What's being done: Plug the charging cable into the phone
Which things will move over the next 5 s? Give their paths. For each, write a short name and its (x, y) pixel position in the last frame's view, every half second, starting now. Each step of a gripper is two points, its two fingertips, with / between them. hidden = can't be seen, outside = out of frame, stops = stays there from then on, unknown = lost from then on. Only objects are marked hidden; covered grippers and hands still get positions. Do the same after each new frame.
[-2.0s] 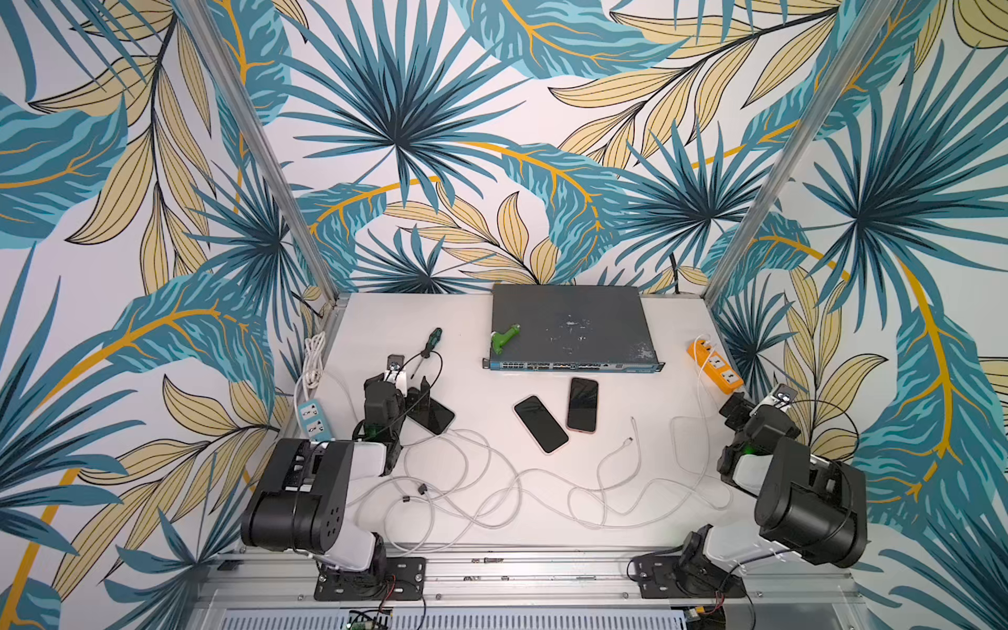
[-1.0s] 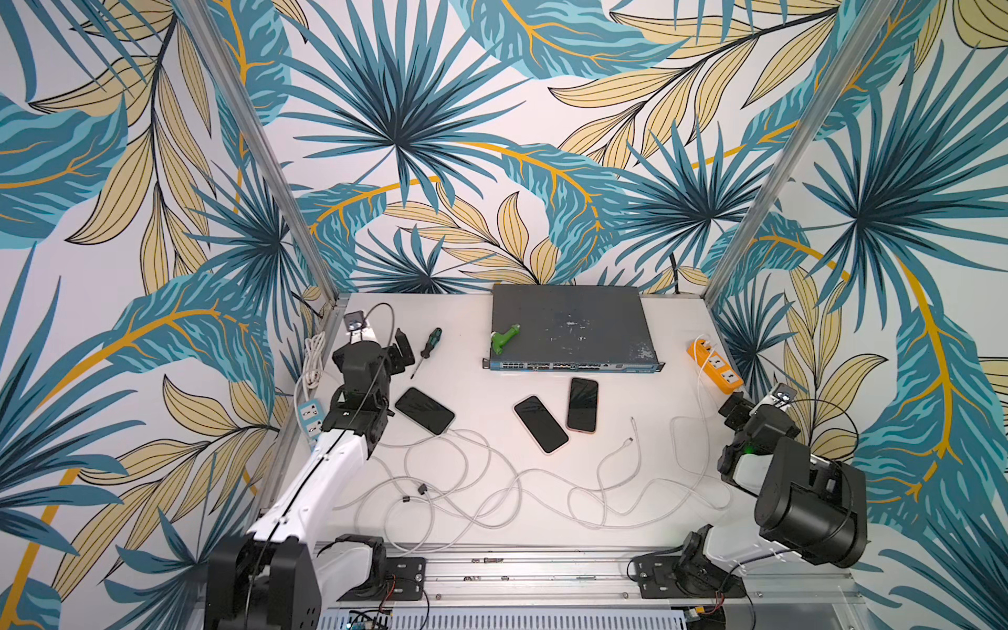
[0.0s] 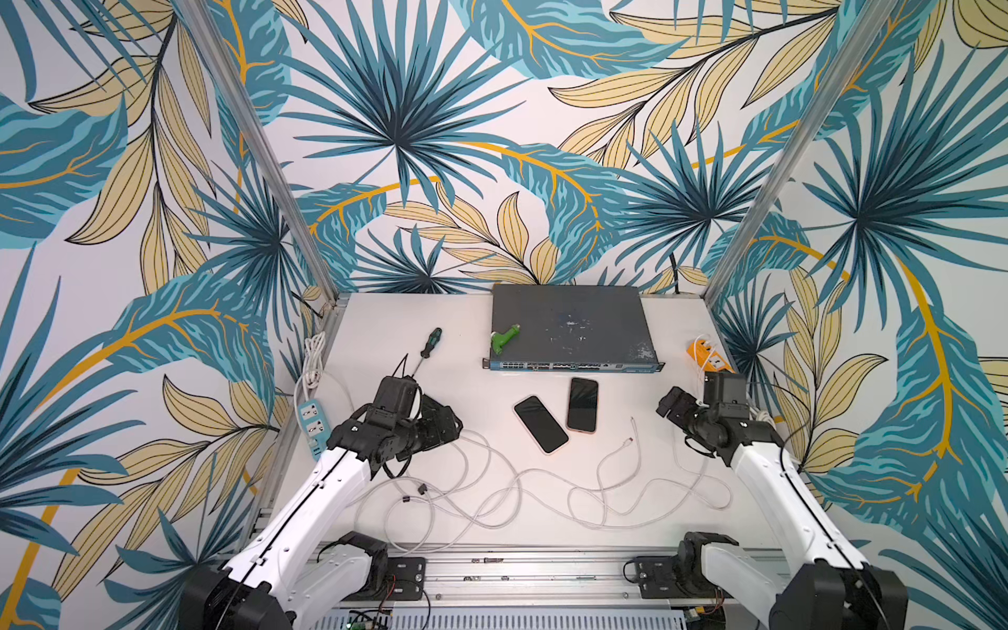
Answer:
phone in pink case: (583, 405) (583, 405) (583, 405) (583, 405) (578, 396) (569, 385) (565, 396) (560, 394) (523, 384) (498, 376) (490, 376)
left gripper: (446, 408)/(460, 430) (450, 419)/(461, 443) (447, 422)/(458, 448) (446, 422)/(457, 450) (483, 412)/(493, 437) (545, 392)/(551, 411) (563, 389)/(562, 406) (560, 388)/(558, 401) (526, 392)/(525, 404) (503, 390)/(502, 400) (495, 389)/(493, 398)
right gripper: (674, 387)/(658, 411) (606, 351)/(596, 372) (599, 388)/(565, 383) (600, 397)/(566, 394) (594, 385)/(565, 382) (585, 369)/(557, 365) (581, 377)/(556, 373) (579, 375)/(556, 369) (619, 395)/(607, 413) (638, 414)/(631, 435) (636, 417)/(632, 430)

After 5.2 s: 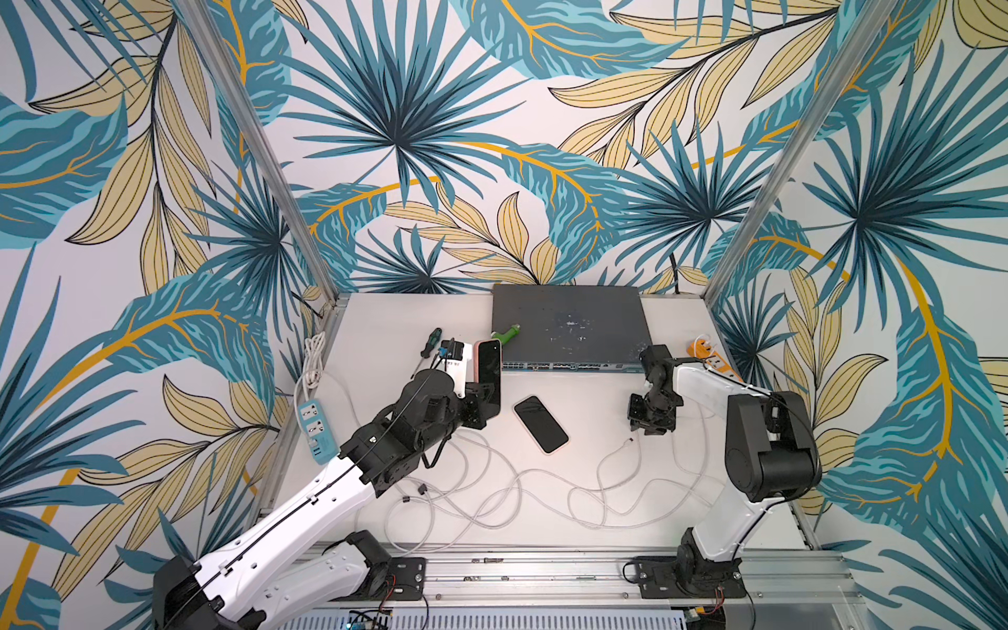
phone in pink case: (488, 376) (495, 375) (522, 329) (551, 315) (561, 325) (563, 332) (562, 331) (561, 333) (559, 337) (557, 340) (558, 349)
left gripper: (493, 389)/(491, 398) (499, 389)/(498, 398) (528, 342)/(526, 351) (555, 324)/(554, 334) (563, 333)/(560, 342) (567, 340)/(564, 348) (567, 339)/(564, 346) (566, 341)/(563, 349) (562, 346)/(559, 354) (562, 351)/(559, 359) (563, 358)/(559, 366)
right gripper: (635, 417)/(632, 427) (638, 394)/(635, 403) (608, 369)/(610, 375) (565, 386)/(565, 391) (563, 388)/(563, 394) (564, 389)/(564, 395) (563, 388)/(563, 395) (561, 389)/(561, 395) (559, 392)/(559, 398) (559, 394)/(559, 400) (566, 389)/(565, 400)

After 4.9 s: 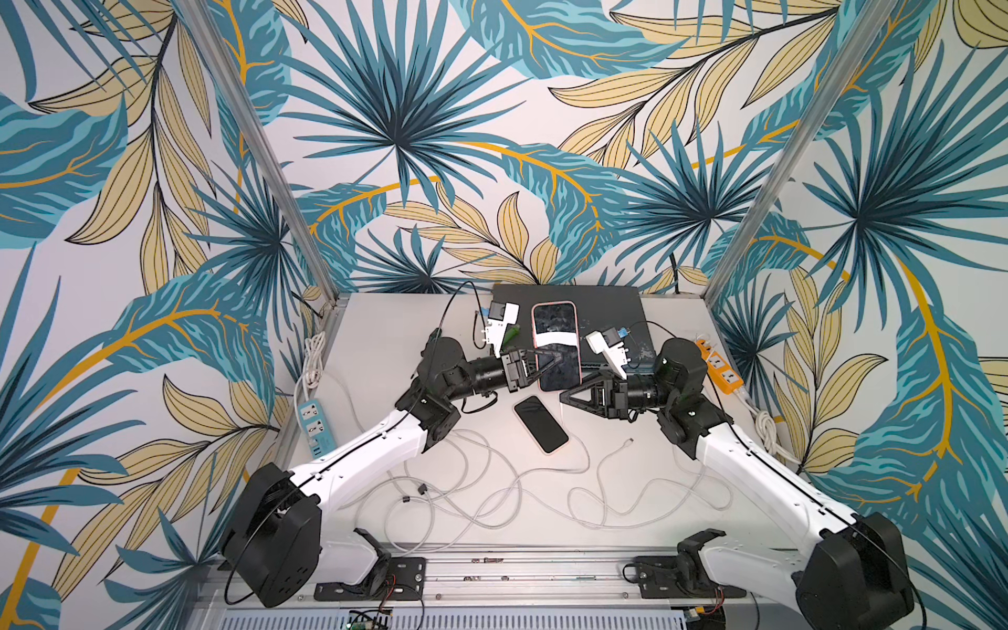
phone in pink case: (556, 346) (580, 369) (608, 398) (604, 405) stops
left gripper: (561, 356)/(558, 364) (582, 372)/(579, 381) (608, 395)/(605, 405) (595, 394)/(591, 407) (569, 372)/(564, 393) (535, 413)/(524, 435) (534, 416)/(518, 438) stops
right gripper: (559, 395)/(559, 402) (605, 379)/(604, 402) (648, 391)/(657, 416) (646, 410)/(658, 433) (643, 436)/(658, 461) (625, 443)/(643, 465) (594, 449)/(617, 469) (586, 459)/(612, 478) (595, 473)/(619, 489) (592, 474)/(611, 485) (600, 463)/(609, 474)

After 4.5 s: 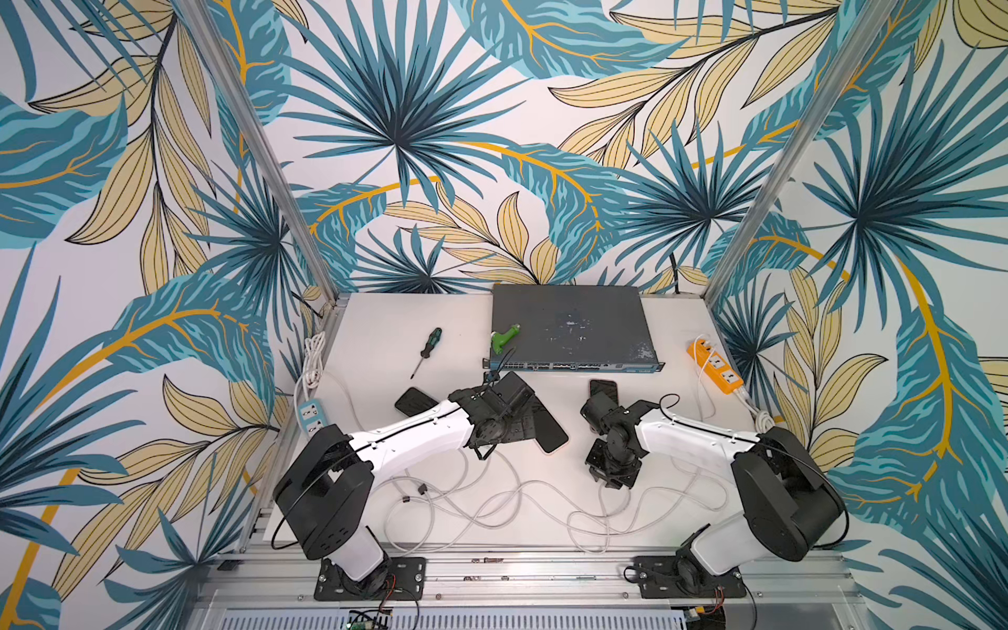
left gripper: (532, 417)/(517, 439) (534, 419)/(518, 441) (535, 420)/(520, 442) (547, 421)/(524, 441) (558, 422)/(524, 438) (558, 422)/(528, 438) (560, 423)/(529, 434) (561, 425)/(530, 430) (565, 424)/(534, 427) stops
right gripper: (592, 474)/(611, 485) (600, 463)/(609, 474) (607, 453)/(607, 462) (609, 454)/(607, 463) (609, 457)/(608, 466) (608, 455)/(606, 466) (589, 422)/(594, 437) (570, 390)/(581, 407) (560, 383)/(572, 400) (557, 384)/(564, 400) (563, 374)/(566, 387)

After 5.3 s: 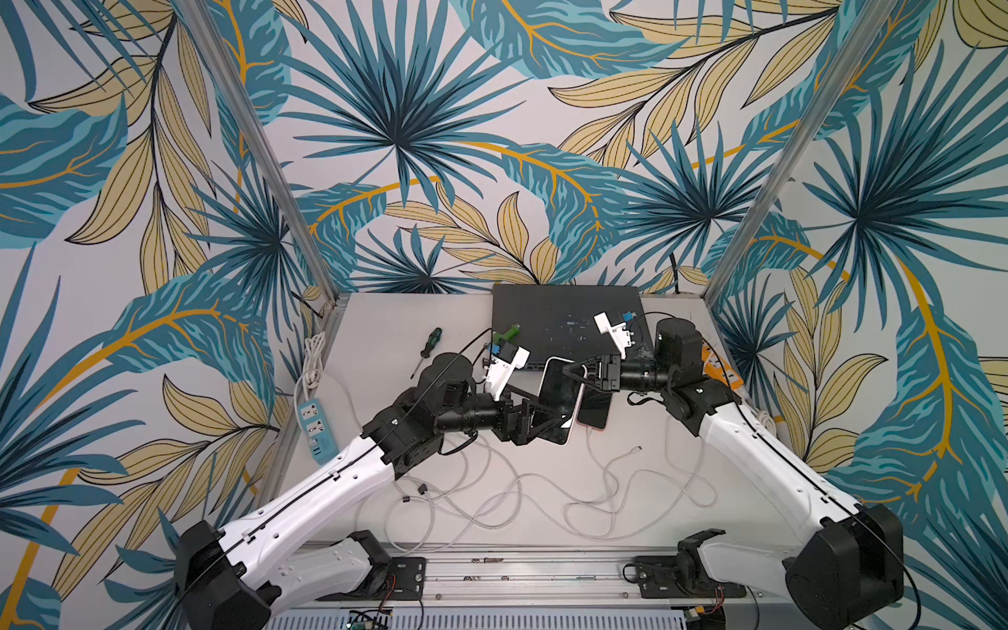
phone in white case: (556, 400) (559, 408) (562, 416) (557, 411) (559, 409) (522, 406) (496, 403) stops
left gripper: (565, 416)/(548, 432) (567, 414)/(551, 430) (545, 411)/(540, 429) (560, 412)/(552, 424) (562, 414)/(557, 422) (525, 411)/(521, 419) (499, 408)/(496, 417) stops
right gripper: (564, 370)/(569, 380) (565, 375)/(570, 384) (567, 380)/(572, 390) (560, 374)/(566, 384) (561, 373)/(568, 387) (592, 412)/(604, 427) (609, 444)/(627, 461) (608, 439)/(624, 460) (613, 438)/(630, 460) (623, 439)/(637, 461) (627, 436)/(639, 458)

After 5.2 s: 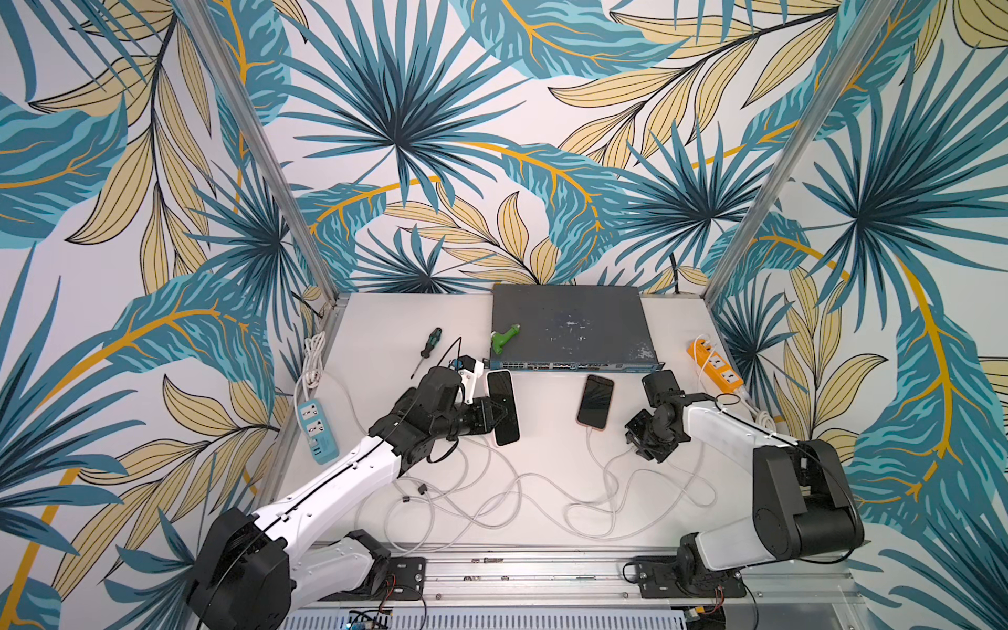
phone in white case: (502, 408) (502, 408) (504, 399) (511, 363) (517, 338) stops
white charging cable: (650, 477) (650, 477) (647, 471) (640, 468) (633, 464) stops
left gripper: (506, 411)/(502, 421) (506, 411)/(502, 421) (507, 402)/(504, 411) (514, 367)/(511, 377) (519, 342)/(517, 352) stops
right gripper: (627, 435)/(639, 455) (628, 441)/(635, 449) (617, 410)/(621, 418) (591, 396)/(593, 403) (565, 380)/(566, 386) (550, 377)/(551, 383) (544, 379)/(545, 385) stops

